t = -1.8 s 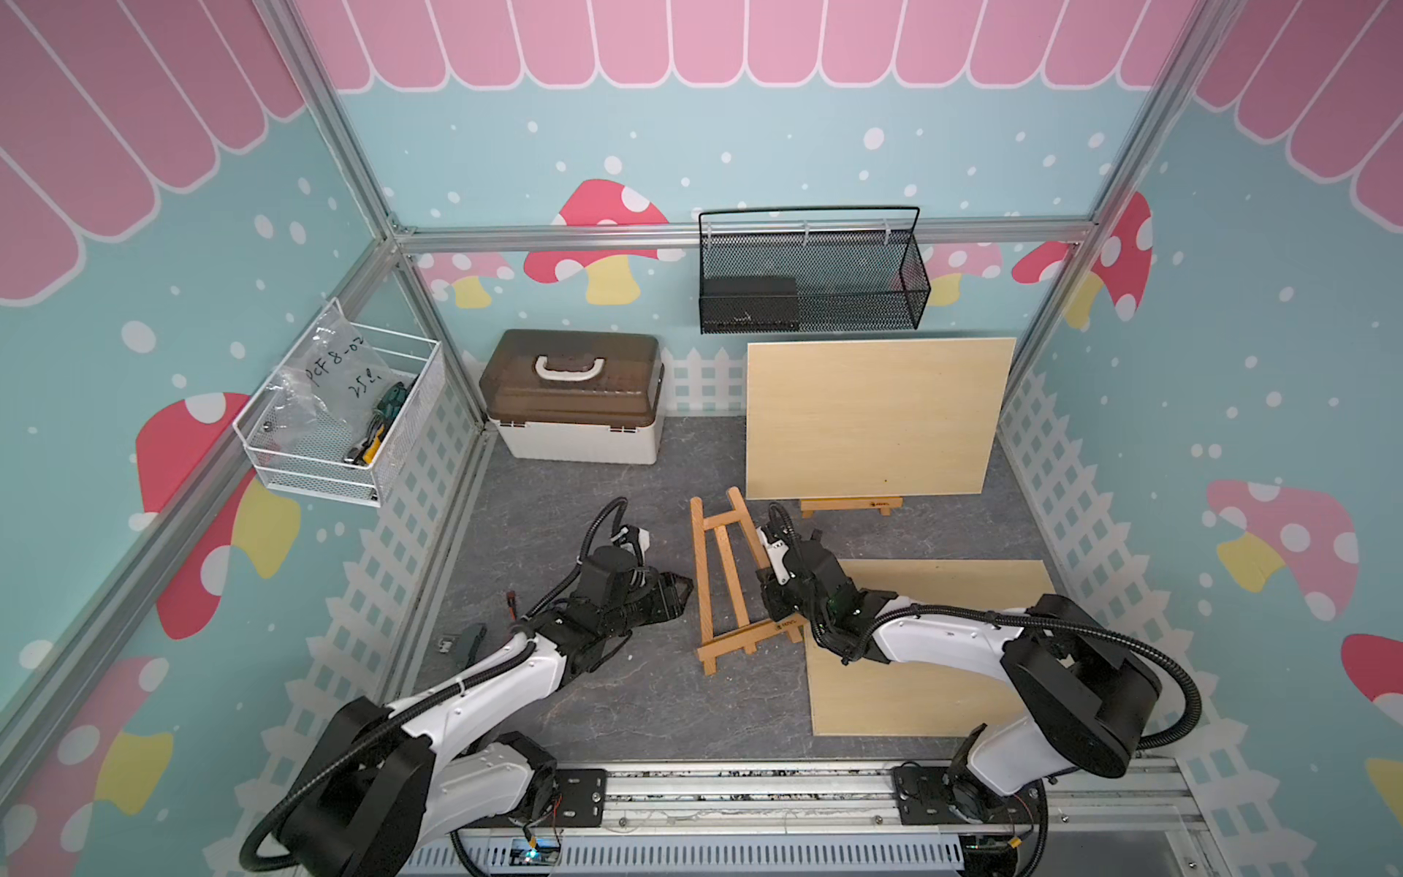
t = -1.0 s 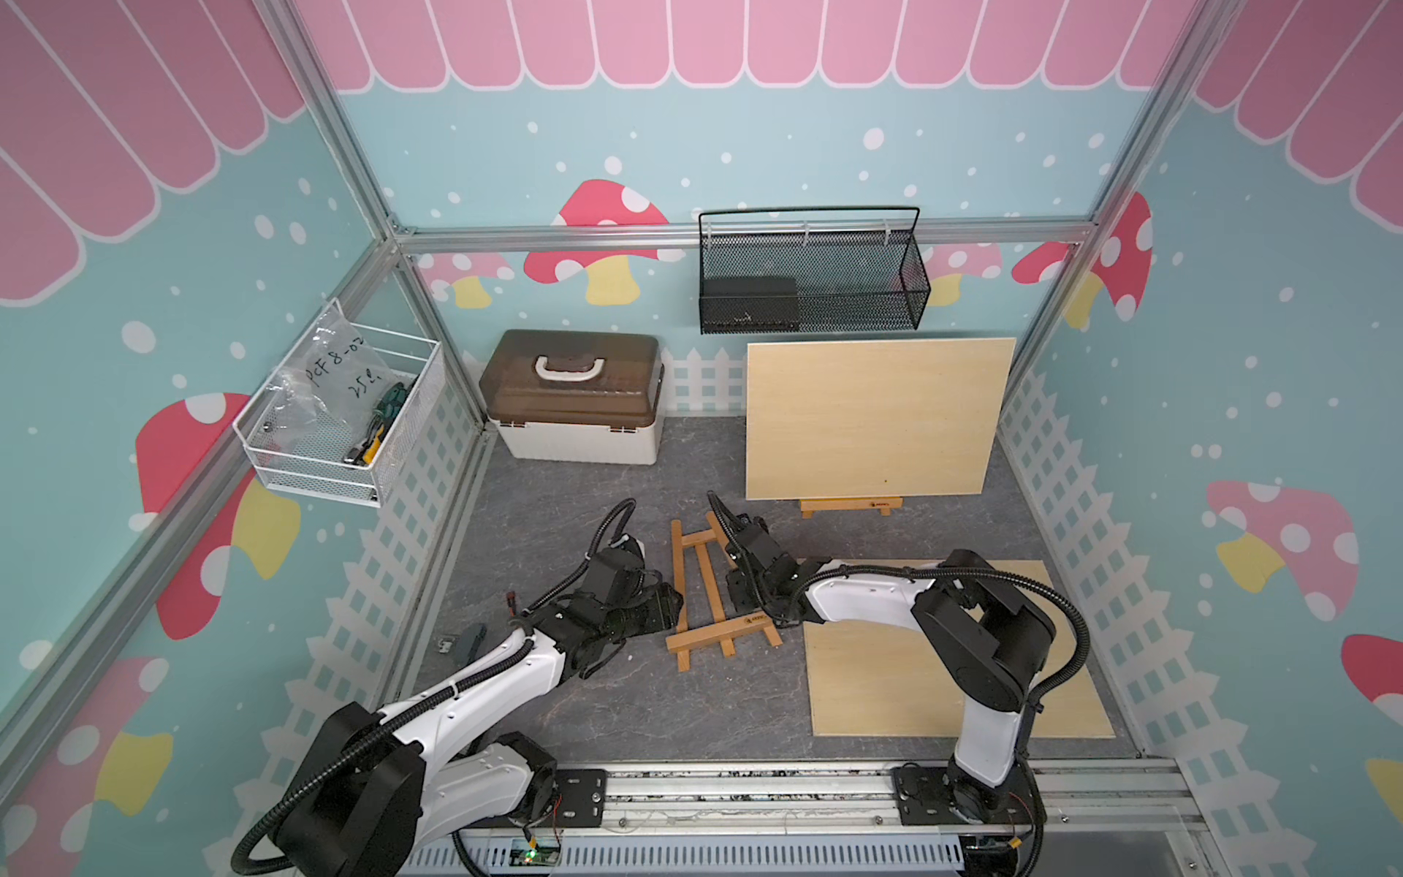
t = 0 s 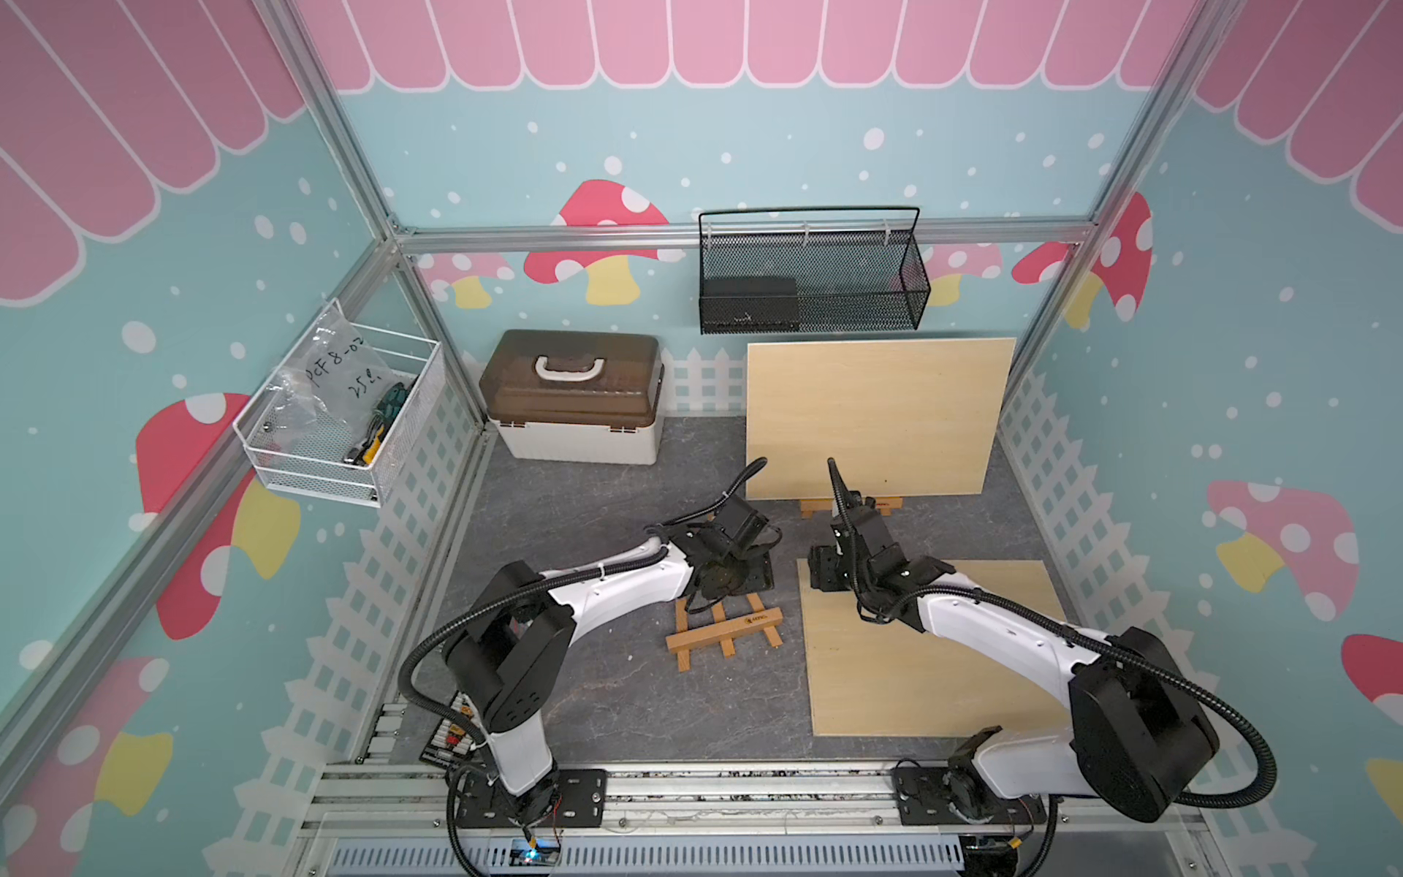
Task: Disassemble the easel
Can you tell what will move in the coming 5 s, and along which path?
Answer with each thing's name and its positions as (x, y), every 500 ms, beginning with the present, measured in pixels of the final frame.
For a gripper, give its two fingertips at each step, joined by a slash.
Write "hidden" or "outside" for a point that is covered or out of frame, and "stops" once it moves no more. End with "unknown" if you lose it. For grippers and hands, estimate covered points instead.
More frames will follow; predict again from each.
small wooden easel: (719, 594) (719, 594) (704, 590) (662, 591) (621, 607) (605, 628) (594, 640) stops
robot's left gripper: (735, 581)/(771, 575) (740, 596)/(771, 592) (740, 601)/(755, 599) (700, 605)/(710, 603) (658, 620)/(667, 617) (638, 644)/(648, 640) (628, 652)/(642, 647) (623, 646)/(649, 636) (633, 619)/(676, 607) (642, 609)/(686, 598) (646, 602)/(691, 592)
robot's right gripper: (810, 558)/(847, 557) (826, 561)/(864, 561) (825, 561)/(863, 561) (821, 556)/(857, 556) (817, 555)/(853, 554) (809, 548)/(845, 548) (808, 543)/(845, 543) (840, 505)/(884, 515) (851, 500)/(885, 518) (848, 492)/(870, 510) (849, 494)/(863, 512)

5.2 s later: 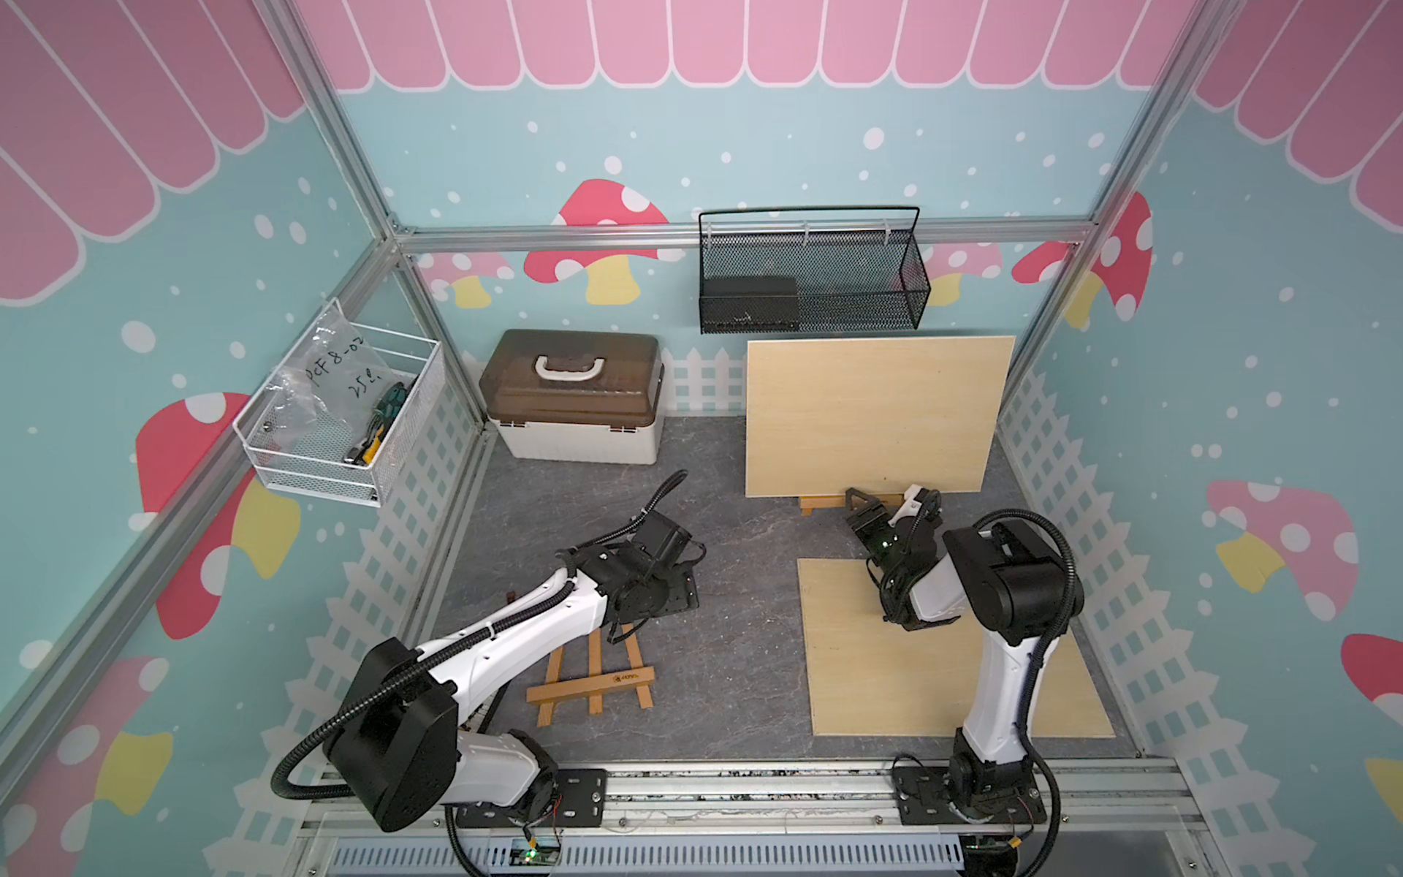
small wooden easel: (846, 452) (846, 452) (846, 449) (837, 465) (780, 485) (751, 496) (745, 498) (745, 498) (742, 492) stops
light plywood board: (873, 417) (873, 417) (870, 414) (855, 432) (783, 452) (739, 467) (732, 469) (732, 469) (738, 459) (744, 449) (745, 447)
robot's left gripper: (646, 602)/(691, 592) (646, 599)/(690, 588) (646, 598)/(690, 587) (634, 597)/(680, 584) (600, 600)/(649, 582) (579, 606)/(629, 587) (572, 606)/(623, 588) (568, 605)/(619, 587) (567, 601)/(618, 583) (572, 582)/(622, 564) (583, 506)/(622, 498)
robot's right gripper: (851, 491)/(863, 508) (852, 491)/(858, 504) (854, 493)/(857, 503) (848, 513)/(850, 521) (797, 531)/(800, 539) (769, 540)/(773, 548) (763, 536)/(773, 545) (755, 580)/(768, 580) (729, 571)/(742, 570) (717, 557)/(731, 556) (739, 569)/(770, 564)

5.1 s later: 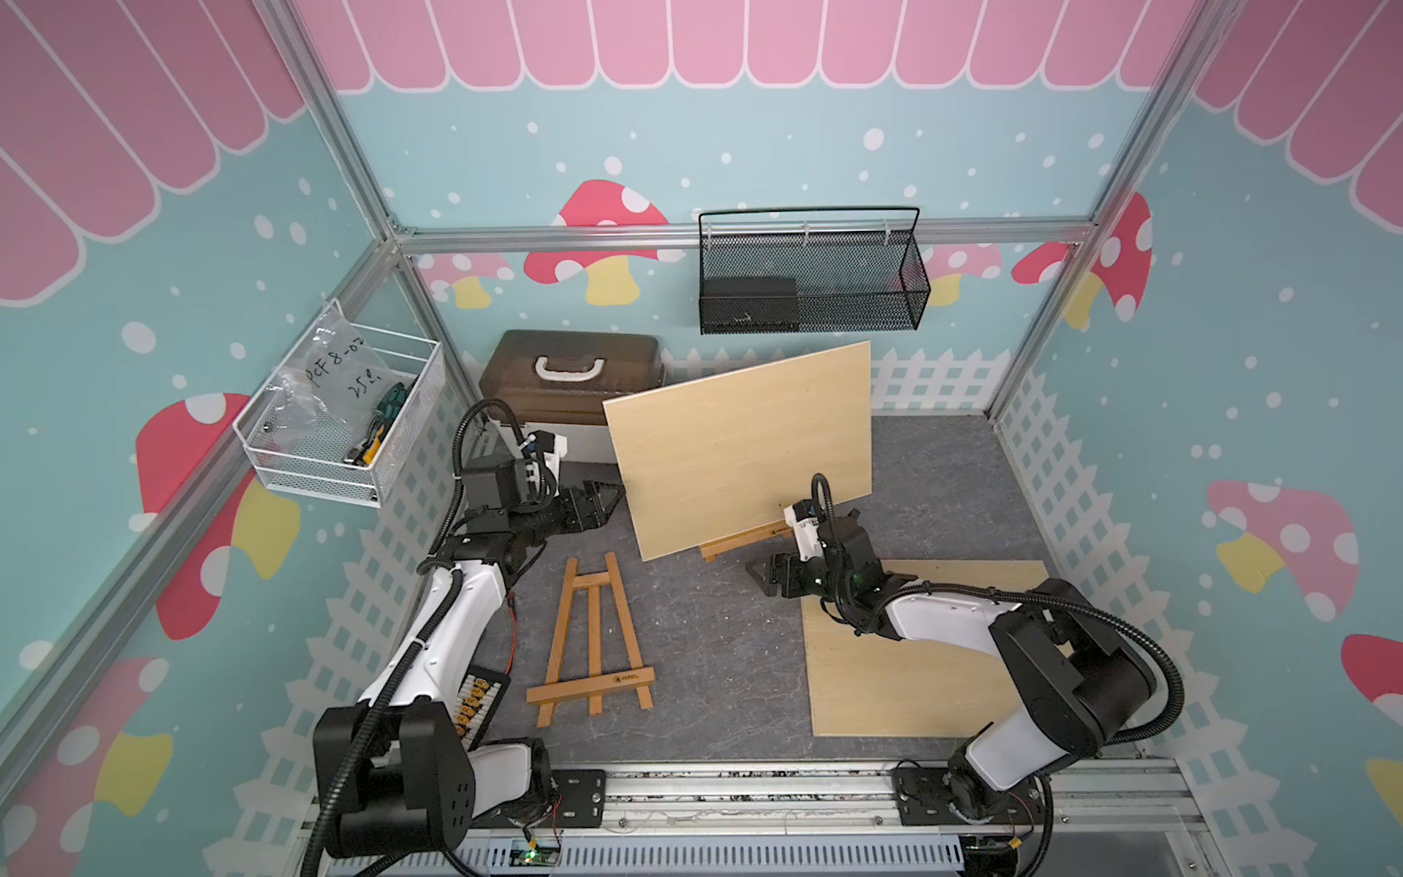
robot's left gripper: (589, 493)/(623, 489) (617, 467)/(635, 470) (636, 462)/(646, 465) (644, 466)/(649, 468) stops
robot's right gripper: (748, 565)/(781, 560) (795, 556)/(830, 553) (811, 551)/(845, 550) (814, 541)/(847, 541) (820, 519)/(854, 524) (824, 487)/(852, 502) (828, 474)/(845, 492) (826, 463)/(837, 482) stops

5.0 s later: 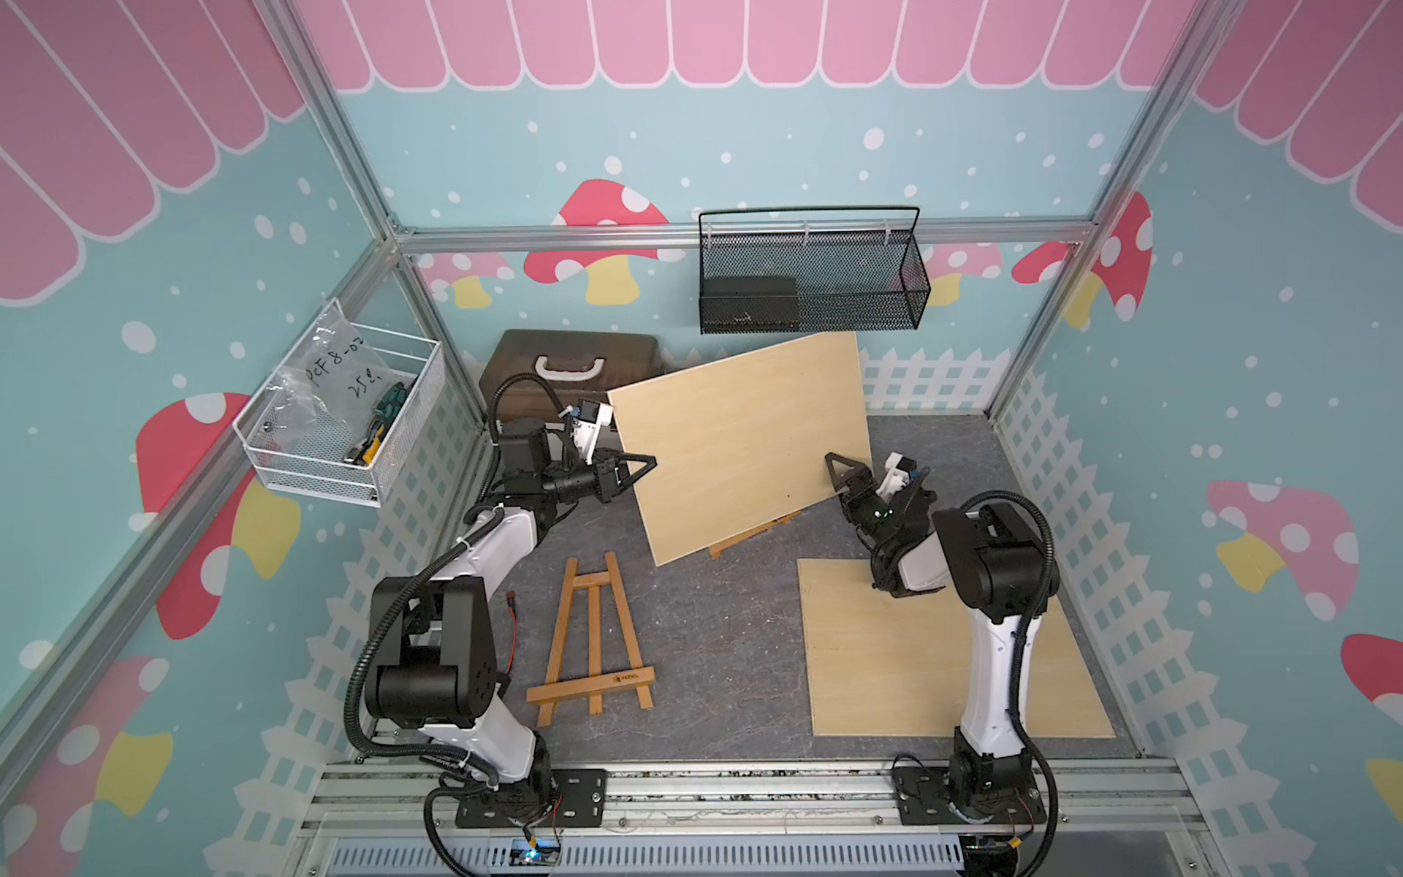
light plywood board: (745, 445) (762, 468) (778, 503) (787, 545) (786, 563) (783, 565) (783, 566) (791, 587) (803, 610) (824, 624) (871, 639)
robot's left gripper: (653, 462)/(654, 463) (658, 483)/(660, 484) (669, 528)/(671, 530) (682, 566)/(684, 567) (684, 569)/(686, 570) (682, 569)/(684, 570) (683, 567)/(685, 567) (685, 578)/(687, 578) (689, 601)/(692, 600) (706, 606)/(709, 604) (748, 620)/(752, 618)
robot's right gripper: (830, 454)/(837, 477) (848, 478)/(857, 501) (865, 528)/(884, 550) (868, 561)/(895, 582) (893, 520)/(934, 536) (889, 510)/(925, 520) (870, 521)/(898, 526) (883, 536)/(915, 546) (889, 564)/(927, 580) (899, 548)/(944, 561) (890, 552)/(934, 564)

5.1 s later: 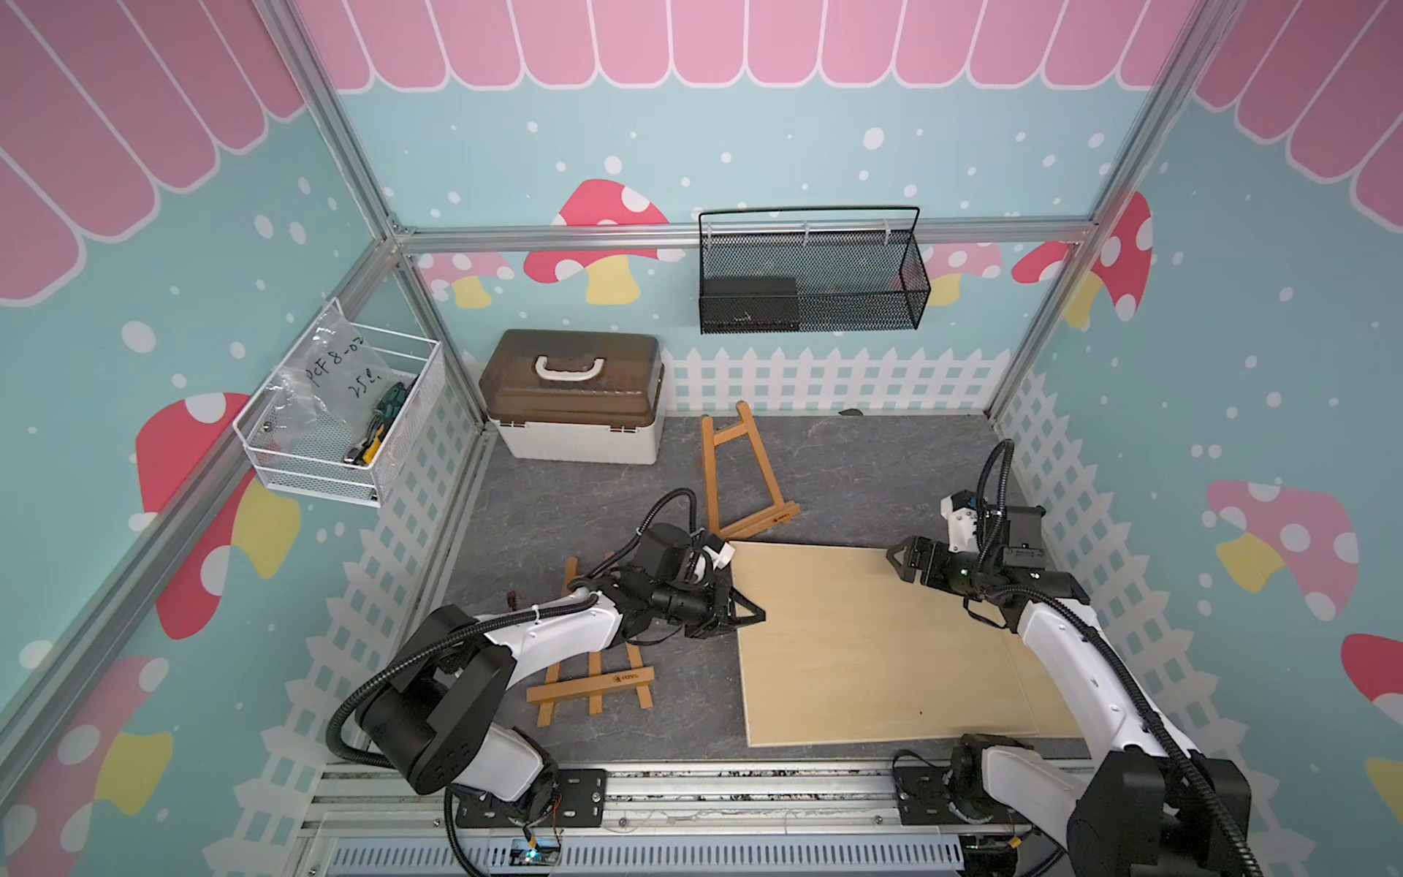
light plywood board: (881, 642) (916, 641) (940, 640) stops
robot's left gripper: (758, 621)/(762, 619) (799, 620)/(803, 617) (826, 622)/(831, 620) (829, 621)/(833, 619) (810, 634)/(824, 630) (808, 627)/(833, 621) (800, 624)/(844, 617) (783, 611)/(829, 606) (704, 582)/(750, 573) (654, 578)/(700, 564) (641, 580)/(685, 564)
robot's right gripper: (889, 554)/(932, 566) (884, 556)/(925, 568) (880, 564)/(921, 576) (880, 563)/(921, 575) (880, 559)/(921, 571) (880, 555)/(921, 567) (879, 552)/(919, 565) (863, 552)/(905, 562) (800, 516)/(843, 509) (760, 500)/(794, 481) (761, 491)/(778, 480)

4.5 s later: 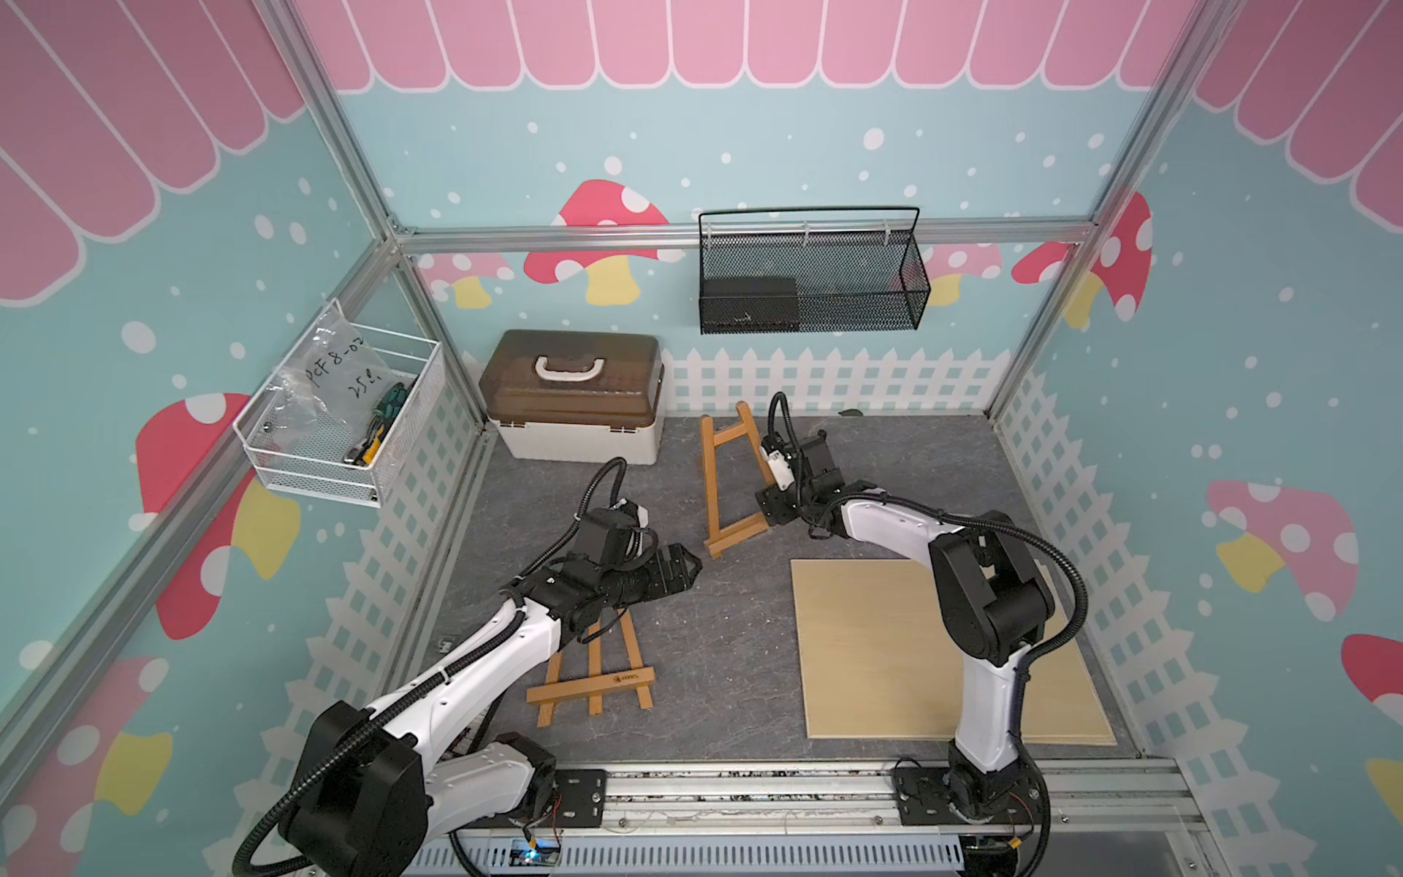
small wooden easel: (743, 480) (742, 480) (741, 480) (742, 479) (743, 478) (727, 496) (716, 497) (723, 534) (727, 560) stops
robot's left gripper: (654, 578)/(700, 564) (641, 580)/(685, 564) (638, 577)/(683, 561) (633, 574)/(677, 557) (620, 541)/(661, 518) (636, 510)/(668, 489) (672, 513)/(699, 497) (698, 550)/(723, 538) (707, 594)/(732, 583) (690, 589)/(718, 577) (665, 583)/(696, 568)
robot's right gripper: (760, 500)/(794, 481) (761, 491)/(778, 480) (763, 487)/(773, 480) (766, 486)/(774, 481) (769, 477)/(778, 471) (751, 498)/(760, 491) (741, 500)/(749, 493) (747, 532)/(755, 526) (757, 574)/(765, 568) stops

